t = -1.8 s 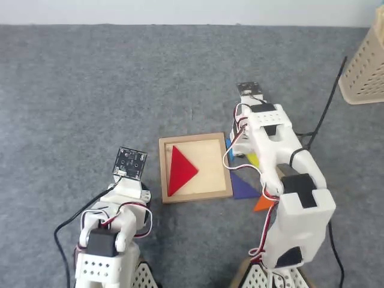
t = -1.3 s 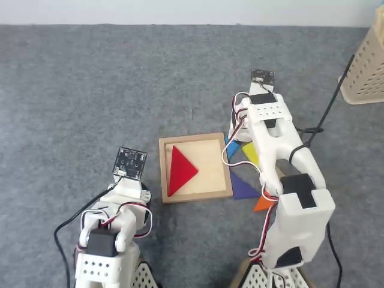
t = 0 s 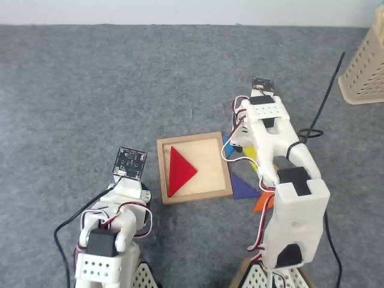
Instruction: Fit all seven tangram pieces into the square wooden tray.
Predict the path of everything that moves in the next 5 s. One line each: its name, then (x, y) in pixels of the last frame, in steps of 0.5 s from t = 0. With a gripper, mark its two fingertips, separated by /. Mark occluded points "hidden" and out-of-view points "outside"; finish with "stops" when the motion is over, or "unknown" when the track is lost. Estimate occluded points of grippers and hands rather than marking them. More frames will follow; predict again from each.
yellow large triangle: (259, 154) (258, 151) (236, 148) (209, 148) (199, 151) (199, 151) (197, 149) (197, 149) (197, 149) (196, 148) (194, 147)
right gripper: (240, 148)/(269, 150) (241, 146)/(268, 146) (221, 152)/(243, 141) (203, 161)/(213, 138) (197, 169)/(200, 143) (196, 169)/(200, 139) (197, 157)/(203, 134) (199, 138)/(213, 124) (213, 161)/(221, 152) (212, 157)/(220, 149) (212, 153)/(219, 147)

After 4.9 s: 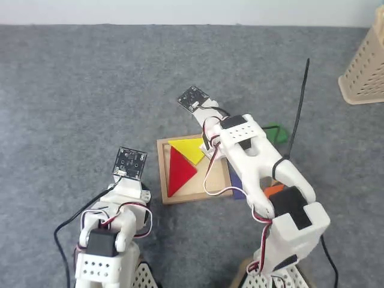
right gripper: (212, 154)/(219, 147) (211, 148)/(219, 142) (210, 134)/(218, 129) (205, 139)/(212, 134) (208, 147)/(215, 142) (219, 157)/(226, 151) (213, 163)/(220, 157) (209, 154)/(216, 148) (221, 159)/(230, 153) (248, 175)/(261, 169) (254, 182)/(270, 177)

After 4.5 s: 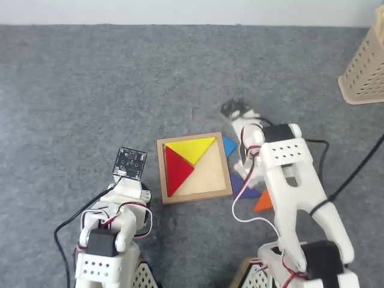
orange parallelogram: (269, 198) (269, 198) (269, 198) (269, 196) (270, 191) (271, 186) (243, 169) (219, 155) (217, 157) stops
right gripper: (248, 175)/(261, 169) (254, 182)/(270, 177) (260, 190)/(279, 185) (260, 196)/(281, 193) (262, 189)/(280, 186) (263, 181)/(278, 179) (235, 163)/(249, 160) (212, 150)/(226, 146) (208, 155)/(223, 150) (208, 158)/(223, 154) (210, 162)/(220, 158)

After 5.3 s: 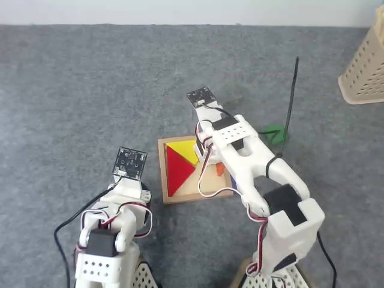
right gripper: (210, 160)/(217, 157) (215, 155)/(222, 152) (215, 165)/(222, 162) (224, 154)/(231, 151) (243, 158)/(253, 154) (255, 159)/(272, 154) (258, 158)/(276, 153) (258, 160)/(276, 155) (258, 163)/(275, 158) (261, 161)/(274, 158) (235, 152)/(247, 147)

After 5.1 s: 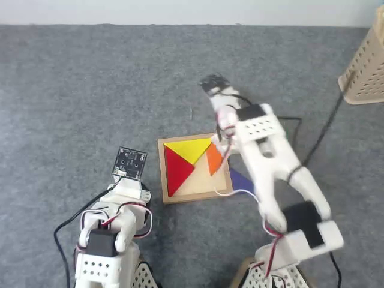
right gripper: (228, 149)/(239, 143) (204, 161)/(209, 149) (202, 160)/(206, 149) (207, 164)/(212, 155) (212, 167)/(217, 161) (209, 165)/(214, 159) (210, 155)/(216, 150) (209, 146)/(215, 141) (199, 148)/(205, 143) (199, 149)/(204, 145) (195, 157)/(201, 152)

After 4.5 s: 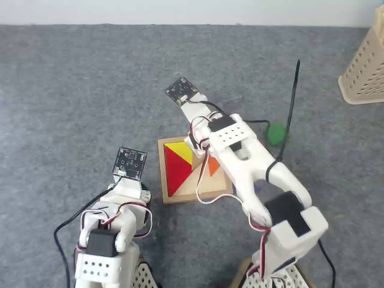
tan small triangle: (198, 157) hidden hidden (202, 172) (202, 173) (202, 173) hidden hidden hidden (203, 162) (203, 162)
right gripper: (199, 149)/(204, 145) (195, 157)/(201, 152) (193, 163)/(198, 158) (196, 171)/(201, 165) (204, 173)/(208, 167) (206, 180)/(210, 174) (204, 181)/(208, 176) (203, 174)/(208, 169) (209, 166)/(214, 161) (256, 145)/(264, 140) (268, 141)/(283, 133)

